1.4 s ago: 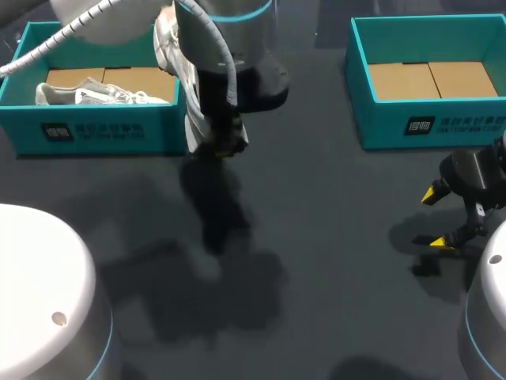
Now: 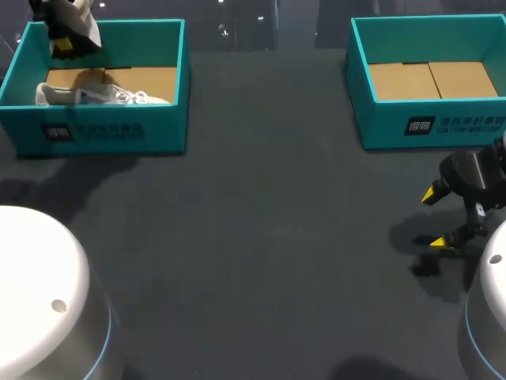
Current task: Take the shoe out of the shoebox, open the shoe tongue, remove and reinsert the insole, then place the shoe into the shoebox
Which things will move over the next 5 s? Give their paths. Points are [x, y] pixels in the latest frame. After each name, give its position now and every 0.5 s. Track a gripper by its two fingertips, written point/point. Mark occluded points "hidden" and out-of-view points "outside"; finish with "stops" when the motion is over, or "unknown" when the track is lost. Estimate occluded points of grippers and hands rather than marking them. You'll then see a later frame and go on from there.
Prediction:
beige and white sneaker: [70, 6] [59, 2] [55, 0] [58, 0] [62, 1] [72, 9] [76, 19] [85, 34] [96, 47] [103, 54] [109, 59]
robot's left gripper: [68, 44]/[67, 49] [54, 33]/[53, 38] [36, 17]/[32, 21] [31, 14]/[25, 18] [5, 19]/outside [7, 18]/outside [8, 21]/outside [27, 36]/[19, 34] [38, 45]/[30, 43] [47, 54]/[40, 52] [53, 60]/[46, 58]

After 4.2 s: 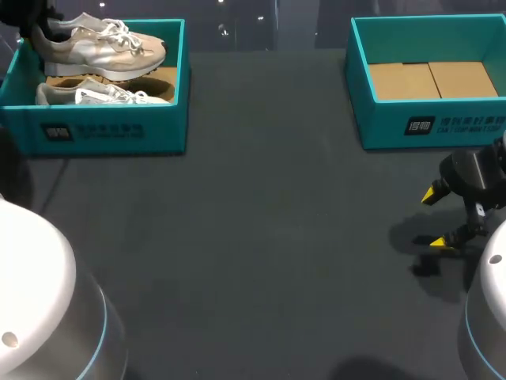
beige and white sneaker: [99, 50] [105, 56] [110, 60] [113, 63] stops
robot's left gripper: [41, 49]/[34, 47] [48, 55]/[41, 53] [55, 63]/[48, 61] [60, 64]/[53, 63] [62, 65]/[55, 64] [68, 66]/[52, 62] [75, 56]/[43, 49] [66, 42]/[28, 35] [53, 49]/[13, 41] [45, 63]/[3, 57] [54, 84]/[14, 81]

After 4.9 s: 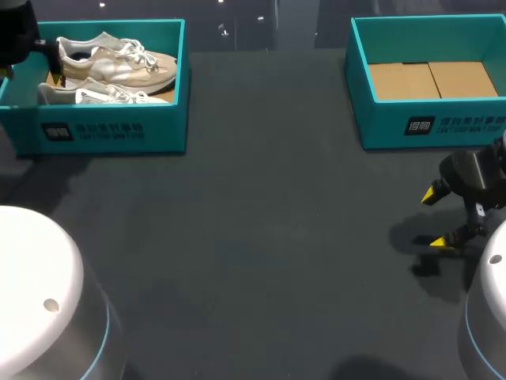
white and black sneaker: [103, 108] [103, 108] [103, 108] [103, 108] [103, 108] [102, 108] [96, 103] [91, 90] [88, 74] [84, 58] [86, 50]
robot's left gripper: [54, 82]/[12, 78] [55, 96]/[17, 92] [55, 104]/[21, 101] [57, 114]/[29, 111] [56, 116]/[30, 113] [50, 118]/[34, 116] [37, 112]/[28, 110] [25, 98]/[17, 98] [17, 71]/[11, 71] [14, 56]/[8, 56] [16, 40]/[10, 39]

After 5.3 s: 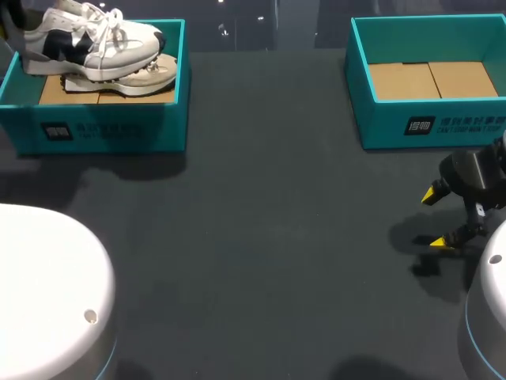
white and black sneaker: [88, 46] [108, 56] [160, 92] [205, 132] [245, 171] [277, 209] [290, 239] [298, 254] [303, 257] [305, 257] [307, 253]
robot's left gripper: [12, 39]/[6, 38] [26, 45]/[20, 44] [80, 82]/[74, 81] [131, 117]/[124, 116] [171, 151]/[165, 150] [196, 181]/[190, 180] [212, 205]/[206, 204] [223, 220]/[217, 218] [231, 225]/[226, 223] stops

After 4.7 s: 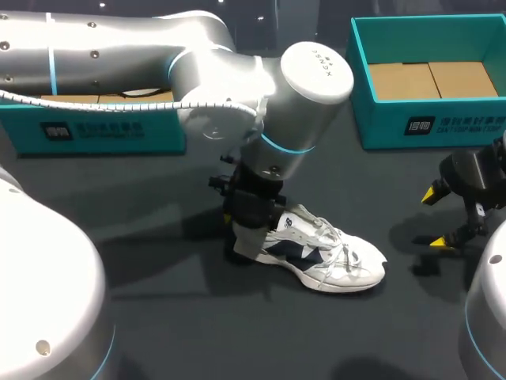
robot's left gripper: [233, 222]/[228, 220] [233, 229]/[227, 227] [250, 223]/[226, 218] [241, 194]/[191, 196] [209, 184]/[159, 196] [196, 180]/[156, 208] [193, 190]/[163, 221] [185, 202]/[162, 239] [171, 210]/[156, 247] [165, 224]/[154, 260] [175, 219]/[165, 256]

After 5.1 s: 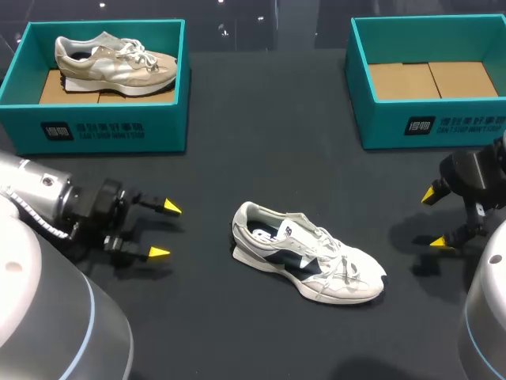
white and black sneaker: [306, 256] [306, 256] [306, 256] [306, 256] [306, 256] [306, 256] [306, 256] [307, 255] [308, 248] [300, 241] [296, 240]
robot's left gripper: [178, 219]/[168, 255] [194, 209]/[182, 244] [215, 207]/[199, 240] [230, 208]/[213, 241] [245, 215]/[228, 247] [255, 219]/[238, 251] [263, 221]/[246, 253] [266, 225]/[250, 254] [260, 224]/[253, 255] [247, 225]/[246, 258] [242, 229]/[243, 262]

